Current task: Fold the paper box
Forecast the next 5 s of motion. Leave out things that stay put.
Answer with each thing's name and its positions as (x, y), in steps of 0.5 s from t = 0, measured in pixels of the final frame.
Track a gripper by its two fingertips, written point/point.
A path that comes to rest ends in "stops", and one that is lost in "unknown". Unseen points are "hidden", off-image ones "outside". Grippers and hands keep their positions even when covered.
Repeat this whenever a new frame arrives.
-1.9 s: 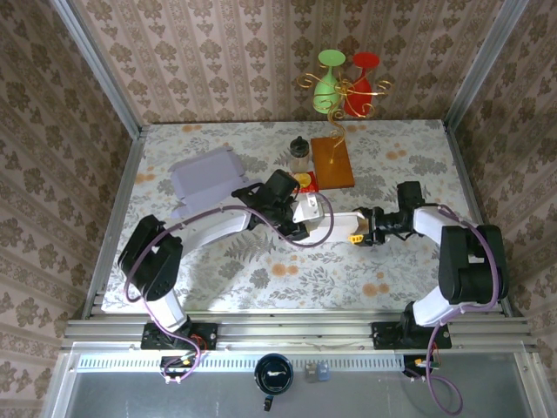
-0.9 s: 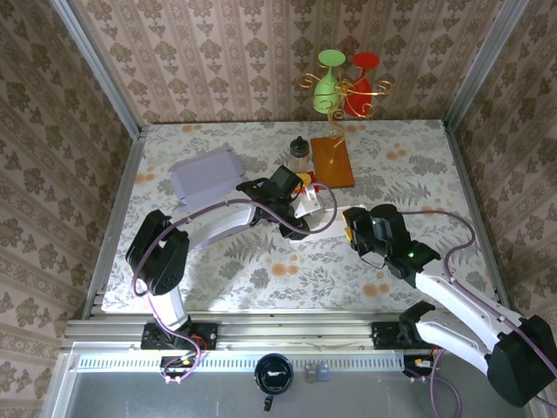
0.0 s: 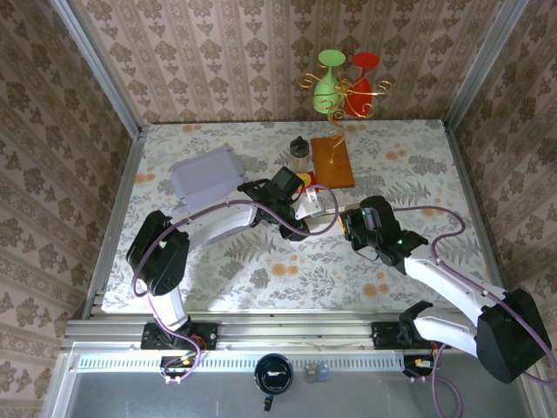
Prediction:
white paper box: (326, 223) (320, 226) (312, 232) (309, 235) stops
robot's left gripper: (302, 223)/(306, 234) (301, 225)/(304, 234) (289, 232)/(291, 241) (287, 235)/(288, 243) (287, 235)/(288, 243) (287, 235)/(288, 243) (287, 235)/(288, 243) (286, 234)/(287, 242) (285, 233)/(287, 241) (285, 229)/(288, 240) (285, 221)/(290, 235)
robot's right gripper: (341, 218)/(342, 223) (357, 193)/(365, 203) (352, 212)/(363, 213) (346, 216)/(357, 215) (343, 218)/(352, 217) (343, 218)/(347, 217) (345, 217)/(346, 217) (344, 216)/(344, 216) (344, 218)/(345, 218) stops

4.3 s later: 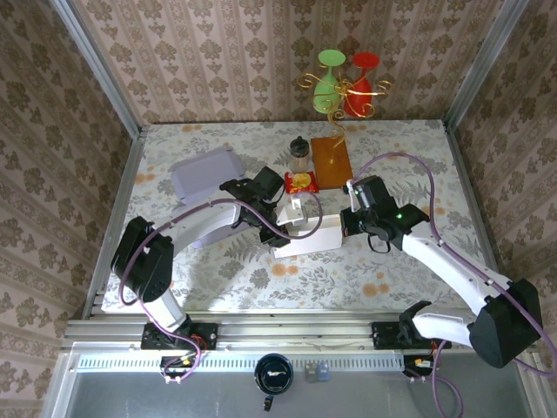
robot's left gripper: (285, 232)/(287, 241) (284, 223)/(290, 236) (284, 218)/(291, 233) (271, 205)/(280, 213) (260, 215)/(269, 221) (261, 218)/(271, 225) (264, 221)/(269, 225) (267, 223)/(268, 224) (269, 222)/(269, 222) stops

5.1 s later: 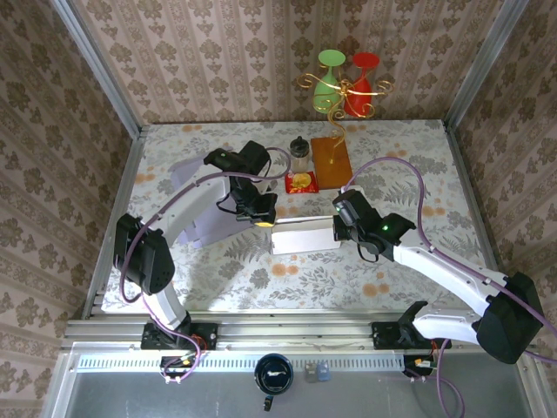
robot's left gripper: (272, 225)/(272, 225) (272, 226)/(273, 226) (272, 227)/(273, 227) (272, 228)/(272, 228) (272, 232)/(272, 232) (272, 234)/(273, 234) (274, 234)/(274, 234) (274, 234)/(274, 234) (275, 234)/(275, 234) stops
robot's right gripper: (343, 220)/(344, 220) (343, 220)/(344, 220) (343, 220)/(344, 220) (343, 220)/(344, 220) (343, 221)/(344, 221) (341, 224)/(347, 224) (355, 211)/(367, 226) (348, 212)/(350, 233) (345, 214)/(346, 231) (345, 217)/(346, 228) (345, 219)/(346, 227)

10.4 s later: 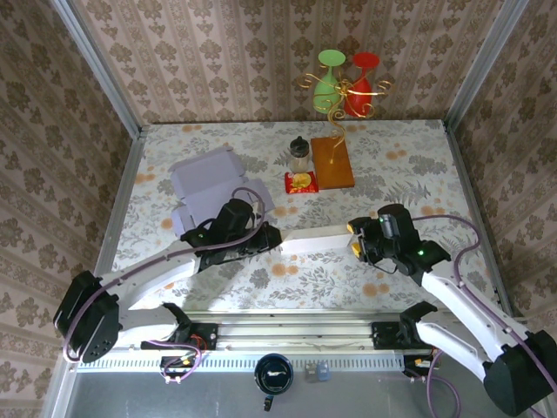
white paper box: (315, 239) (318, 243) (318, 243) (322, 241) (348, 233) (381, 225) (388, 225) stops
lavender flat cardboard box blank: (218, 198) (218, 198) (218, 198) (218, 198) (218, 198) (218, 198) (218, 198) (218, 198) (223, 203) (236, 218) (244, 226)
robot's left gripper: (279, 240)/(282, 239) (282, 263)/(285, 262) (266, 249)/(277, 243) (283, 254)/(291, 250) (316, 242)/(320, 240) (352, 232)/(356, 230) (349, 227)/(358, 224) (258, 198)/(266, 194) (212, 233)/(218, 229) (245, 259)/(250, 256) (219, 228)/(225, 221)
robot's right gripper: (349, 227)/(353, 243) (356, 248)/(361, 263) (351, 242)/(362, 253) (348, 246)/(360, 256) (363, 239)/(375, 248) (378, 243)/(390, 251) (380, 247)/(393, 256) (362, 240)/(373, 249) (325, 238)/(334, 248) (310, 226)/(317, 237) (304, 219)/(311, 230)

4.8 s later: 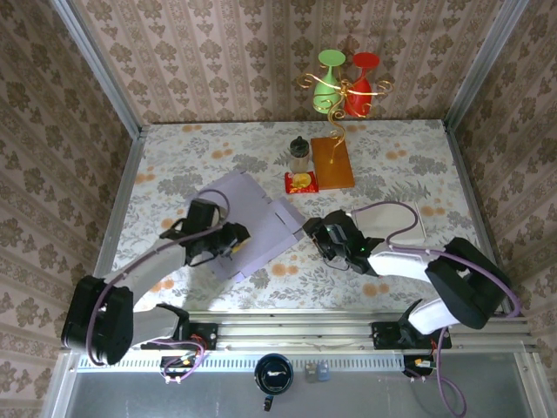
lavender flat cardboard box blank: (245, 226) (244, 226) (243, 225) (242, 223) (242, 220) (241, 218) (242, 216) (245, 215) (246, 213) (250, 211) (250, 210)
robot's left gripper: (243, 243)/(249, 237) (209, 227)/(214, 220) (211, 235)/(216, 229) (218, 227)/(227, 224) (244, 241)/(261, 254) (237, 242)/(250, 253) (248, 245)/(248, 245) (251, 242)/(251, 242) (253, 240)/(253, 240) (256, 236)/(256, 236) (257, 236)/(257, 236)
robot's right gripper: (306, 226)/(314, 237) (298, 217)/(304, 228) (294, 218)/(298, 225) (296, 218)/(296, 218) (295, 207)/(295, 207) (299, 209)/(299, 210) (300, 208)/(301, 208) (305, 195)/(310, 208) (286, 203)/(293, 217) (272, 208)/(279, 220) (275, 214)/(278, 218)

